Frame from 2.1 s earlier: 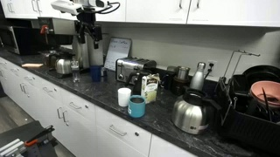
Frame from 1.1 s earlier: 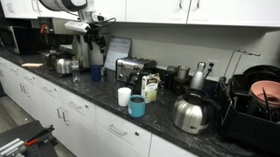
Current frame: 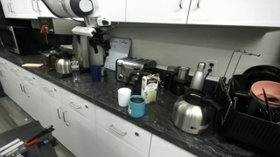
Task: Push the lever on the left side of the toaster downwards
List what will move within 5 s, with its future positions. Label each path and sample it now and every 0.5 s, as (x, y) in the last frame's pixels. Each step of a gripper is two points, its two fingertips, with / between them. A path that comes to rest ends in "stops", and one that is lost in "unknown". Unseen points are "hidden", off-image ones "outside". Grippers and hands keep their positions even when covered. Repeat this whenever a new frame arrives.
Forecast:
gripper: (108, 55)/(98, 53) (116, 60)/(106, 58) (119, 61)/(114, 60) (118, 61)/(118, 61) (119, 61)/(119, 61) (121, 62)/(121, 62) (121, 63)/(121, 63) (121, 65)/(121, 65) (121, 66)/(121, 66) (121, 67)/(121, 67) (121, 68)/(121, 68)

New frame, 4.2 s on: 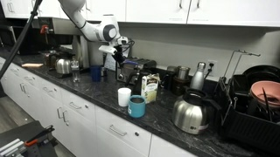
black toaster lever: (120, 67) (120, 69) (120, 71) (120, 73) (120, 73) (120, 74) (120, 75) (120, 75) (121, 74) (121, 73) (122, 71)
gripper: (121, 66)/(121, 66) (121, 67)/(121, 67) (121, 69)/(121, 69) (121, 71)/(121, 71) (121, 71)/(121, 71) (121, 72)/(121, 72) (121, 72)/(121, 72) (121, 72)/(121, 72) (121, 72)/(121, 72) (121, 72)/(121, 72) (122, 70)/(122, 70)

